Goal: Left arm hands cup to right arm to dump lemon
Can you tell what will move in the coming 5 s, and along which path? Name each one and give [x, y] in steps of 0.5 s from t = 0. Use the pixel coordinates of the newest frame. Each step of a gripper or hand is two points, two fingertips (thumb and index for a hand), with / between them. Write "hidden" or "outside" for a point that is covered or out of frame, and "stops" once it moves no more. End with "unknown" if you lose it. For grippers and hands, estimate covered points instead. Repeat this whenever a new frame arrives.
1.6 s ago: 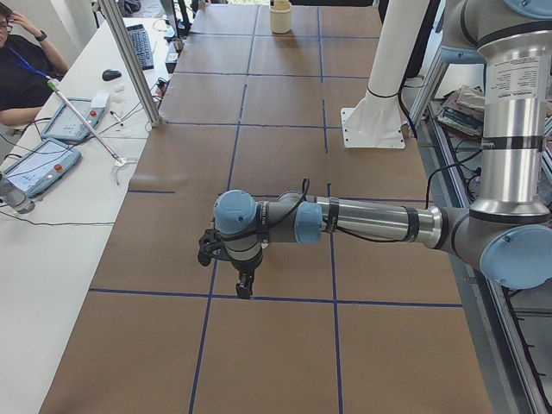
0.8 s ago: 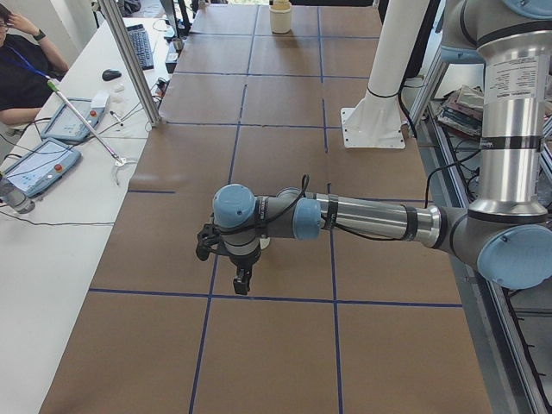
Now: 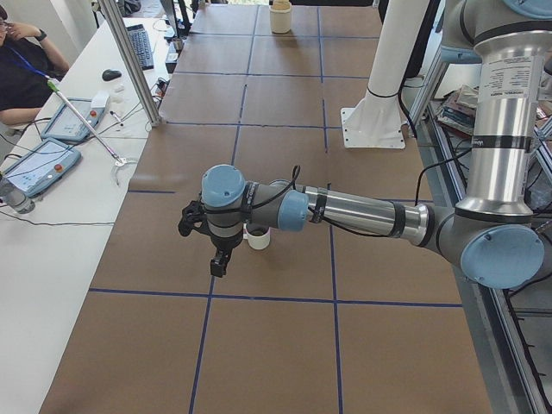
white mug: [257, 236] [257, 236] [257, 236] [257, 236] [257, 236] [257, 235] [254, 220] [240, 168] [244, 145] [250, 126] [255, 109]
robot's left gripper: [221, 269]/[234, 242] [234, 259]/[243, 234] [246, 248]/[251, 224] [253, 249]/[257, 226] [254, 247]/[257, 229] [255, 235]/[255, 234] [251, 213]/[251, 212] [240, 169]/[240, 169] [247, 134]/[246, 134] [256, 116]/[255, 115] [264, 105]/[263, 104]
robot's right gripper: [271, 7]/[269, 0] [271, 7]/[269, 0] [271, 7]/[269, 0] [271, 7]/[269, 0] [271, 7]/[269, 0] [271, 7]/[269, 0] [266, 8]/[262, 1] [256, 23]/[247, 17] [253, 54]/[242, 48] [262, 75]/[248, 70] [268, 84]/[253, 77]

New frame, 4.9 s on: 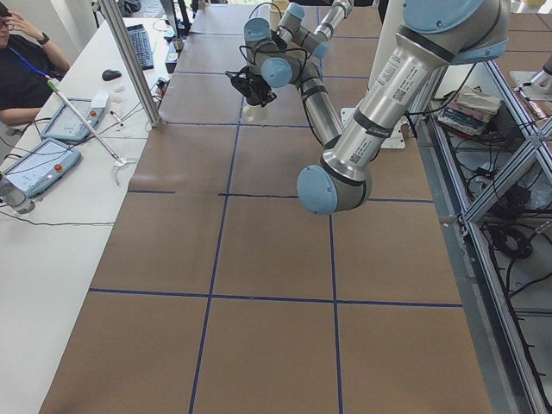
white mug: [254, 110] [257, 100] [259, 90] [262, 89] [264, 87] [266, 86] [266, 86] [267, 86] [267, 86] [264, 75] [259, 52]
human hand with wristwatch: [8, 27]/[3, 18] [9, 24]/[4, 16] [10, 22]/[5, 14] [11, 21]/[7, 13] [11, 20]/[8, 11] [11, 22]/[7, 12] [7, 29]/[3, 21] [4, 36]/[1, 28] [3, 42]/[0, 32] stops
robot's left gripper: [263, 106]/[263, 106] [265, 95]/[265, 95] [267, 85]/[267, 85] [272, 85]/[271, 84] [273, 84]/[272, 83] [274, 82]/[273, 81] [275, 81]/[274, 81] [275, 78]/[273, 77] [275, 88]/[261, 77] [274, 122]/[264, 106] [268, 150]/[267, 133]
robot's right gripper: [266, 83]/[252, 76] [273, 87]/[257, 80] [275, 88]/[259, 81] [275, 89]/[260, 82] [276, 89]/[260, 82] [276, 90]/[260, 82] [276, 90]/[260, 82] [277, 92]/[262, 85] [277, 92]/[263, 86] [270, 88]/[259, 83] [254, 69]/[248, 64]

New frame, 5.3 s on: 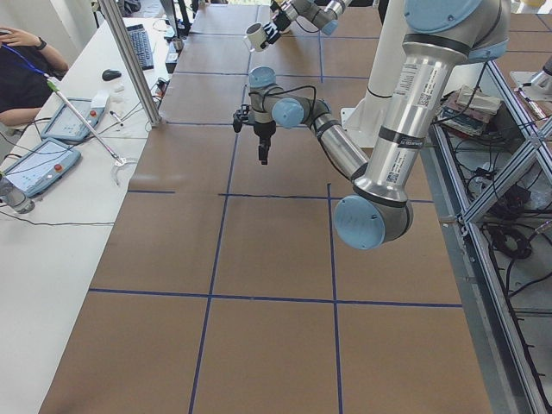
white mug: [255, 37] [265, 26] [275, 14] [280, 6] [280, 2] hidden hidden hidden hidden hidden hidden
robot's right gripper: [260, 49]/[256, 43] [276, 30]/[271, 24] [285, 17]/[281, 15] [288, 5]/[286, 10] outside/[285, 8] outside/[283, 2] outside outside outside stops

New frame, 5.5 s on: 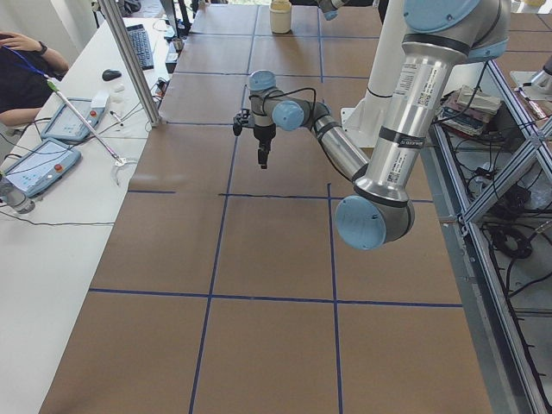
robot's left gripper: [264, 168]/[267, 152] [264, 168]/[268, 152] [264, 168]/[267, 152] [264, 168]/[267, 152] [264, 167]/[268, 151] [265, 167]/[268, 150] [265, 166]/[268, 150] [265, 157]/[266, 141] [269, 146]/[270, 130] [269, 142]/[270, 126] [266, 131]/[265, 115]
robot's right gripper: outside outside outside outside outside outside outside/[269, 2] [270, 9]/[263, 4] [259, 24]/[251, 18] [245, 44]/[237, 36] [245, 75]/[238, 65]

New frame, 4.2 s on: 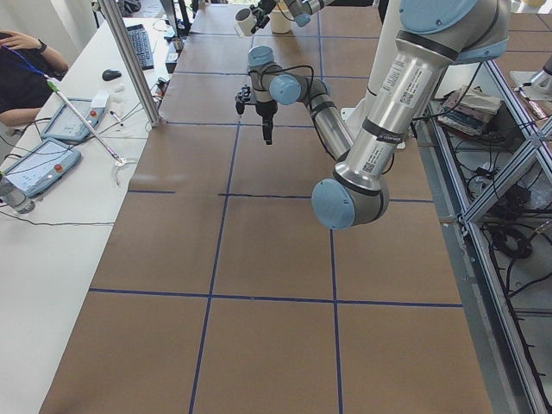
white mug: [246, 22] hidden hidden hidden [256, 92] stops
robot's left gripper: [269, 144]/[270, 128] [268, 138]/[268, 122] [266, 122]/[262, 106] [267, 105]/[262, 88] [263, 99]/[257, 83] [262, 98]/[255, 83] [264, 99]/[259, 84] [266, 98]/[262, 88] [266, 96]/[264, 91] stops
robot's right gripper: [252, 33]/[244, 26] [242, 59]/[235, 50] [252, 84]/[246, 74] [262, 96]/[255, 85] [262, 103]/[256, 90] stops

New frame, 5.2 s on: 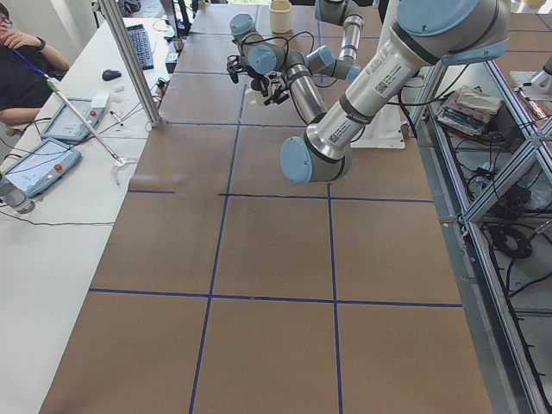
white mug: [256, 94] [257, 94] [253, 97] [246, 101] [239, 105] [242, 123] [250, 148] [259, 174] [263, 193] [265, 209] [266, 225]
robot's left gripper: [267, 97]/[265, 94] [266, 96]/[266, 95] [266, 97]/[265, 96] [261, 101]/[260, 100] [239, 109]/[239, 108] [234, 130]/[234, 130] [248, 146]/[248, 145] [261, 176]/[261, 175] [263, 199]/[263, 198] [263, 218]/[263, 217] [267, 233]/[267, 232]
robot's right gripper: [264, 104]/[258, 91] [265, 105]/[258, 91] [265, 106]/[258, 91] [266, 106]/[259, 92] [267, 107]/[260, 93] [265, 103]/[257, 90] [256, 99]/[249, 88] [250, 72]/[246, 62] [249, 48]/[247, 39] [255, 32]/[250, 24] [260, 27]/[254, 19]

